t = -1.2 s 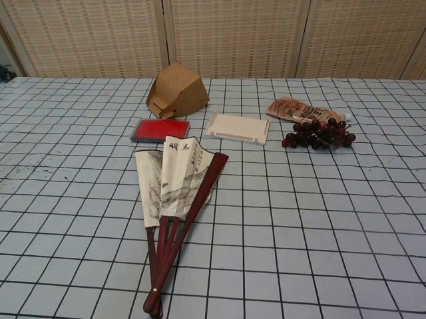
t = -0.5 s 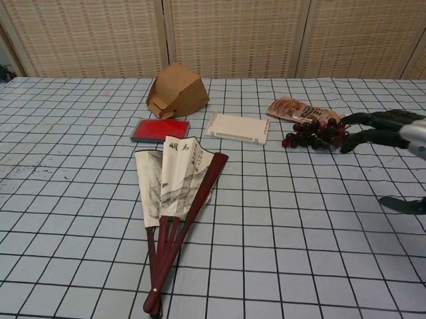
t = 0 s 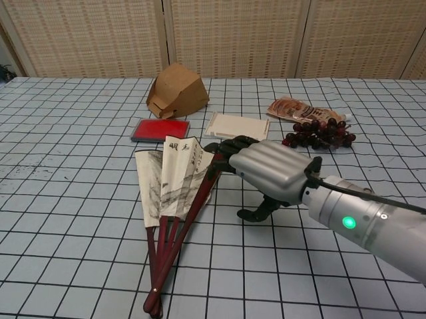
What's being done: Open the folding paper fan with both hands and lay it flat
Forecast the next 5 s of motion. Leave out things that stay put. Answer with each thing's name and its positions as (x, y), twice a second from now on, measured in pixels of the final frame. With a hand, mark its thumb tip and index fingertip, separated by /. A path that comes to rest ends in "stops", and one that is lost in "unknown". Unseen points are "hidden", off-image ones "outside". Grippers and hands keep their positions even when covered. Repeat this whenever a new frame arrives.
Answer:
folding paper fan: (174, 203) (174, 204) (162, 196) (126, 159) (99, 118) (95, 106) (97, 108) (93, 107) (99, 102) (108, 92) (123, 90)
left robot hand: outside outside outside outside (65, 157)/(72, 124) (74, 148)/(73, 124) (89, 140)/(77, 125) (95, 138)/(81, 126) (91, 123)/(79, 118) (66, 113)/(55, 104) (50, 109)/(39, 98)
right robot hand: (238, 213)/(210, 177) (208, 215)/(192, 195) (187, 199)/(181, 188) (165, 150)/(165, 144) (146, 111)/(150, 105) (137, 99)/(142, 92) (135, 96)/(141, 90) (131, 96)/(137, 90) (134, 96)/(140, 89) (150, 74)/(158, 67) (172, 60)/(178, 51)

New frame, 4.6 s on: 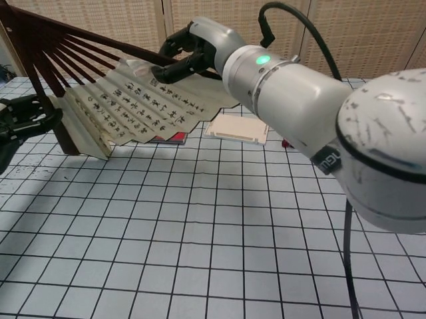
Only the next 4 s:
folding paper fan: (110, 90) (126, 90) (157, 96) (178, 113) (157, 145) (131, 183) (134, 199) (145, 199) (145, 199)
left robot hand: (60, 112)/(49, 101) (48, 108)/(37, 97) (44, 117)/(41, 104) (48, 136)/(52, 117) (46, 170)/(52, 132) (32, 207)/(49, 148) (28, 220)/(58, 162) (32, 219)/(69, 171) outside
right robot hand: (153, 69)/(162, 61) (176, 58)/(182, 48) (208, 69)/(210, 61) (238, 97)/(239, 89) (273, 158)/(247, 112) (310, 206)/(265, 137) (341, 208)/(293, 139) (375, 189)/(327, 117) (425, 163)/(383, 88)

